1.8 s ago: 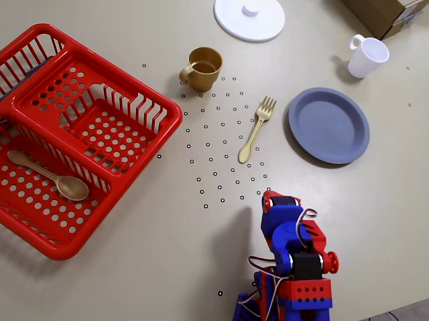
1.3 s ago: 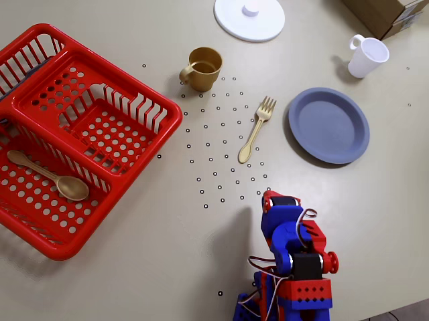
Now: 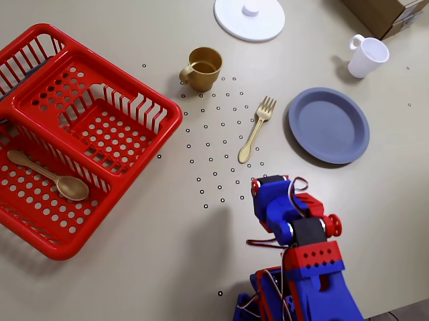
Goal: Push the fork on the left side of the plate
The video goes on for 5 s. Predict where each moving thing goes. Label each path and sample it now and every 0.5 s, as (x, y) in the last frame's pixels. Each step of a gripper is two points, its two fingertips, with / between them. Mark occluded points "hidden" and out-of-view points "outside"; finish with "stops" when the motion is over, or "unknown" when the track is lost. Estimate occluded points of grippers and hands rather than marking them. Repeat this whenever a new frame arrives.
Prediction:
gold plastic fork: (256, 129) (256, 129) (256, 129) (256, 129) (256, 129) (256, 129) (256, 129) (258, 130) (262, 131) stops
red and blue gripper: (260, 189)/(256, 192) (249, 173)/(245, 176) (241, 161)/(236, 163) (243, 159)/(239, 160) (244, 155)/(240, 157) (244, 150)/(239, 152) (244, 148)/(239, 150) (249, 148)/(244, 150) (260, 149)/(255, 150) (264, 146)/(259, 148) (262, 143)/(257, 145)

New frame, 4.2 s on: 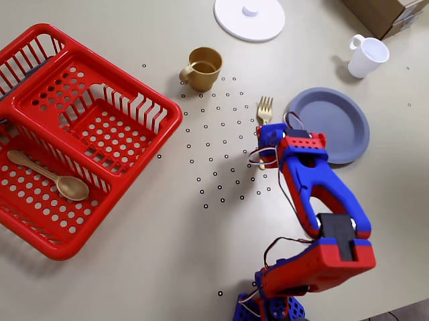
gold plastic fork: (264, 131) (265, 131) (265, 131) (266, 131) (268, 131) (271, 131) (277, 130) stops
red and blue gripper: (265, 150)/(260, 151) (264, 144)/(259, 146) (259, 145)/(254, 146) (262, 146)/(257, 147) (267, 146)/(262, 147) (275, 146)/(271, 147) (281, 142)/(277, 142) (263, 132)/(259, 133) (260, 124)/(255, 125) (257, 116)/(252, 118) (272, 115)/(267, 116)

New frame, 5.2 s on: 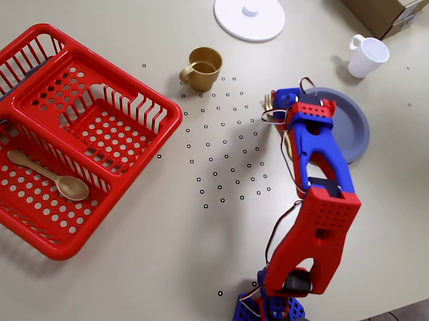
red and blue gripper: (279, 114)/(274, 115) (280, 114)/(275, 116) (273, 91)/(268, 93) (278, 120)/(273, 125) (255, 156)/(251, 162) (250, 177)/(247, 183) (250, 186)/(247, 191) (250, 192)/(247, 198) stops

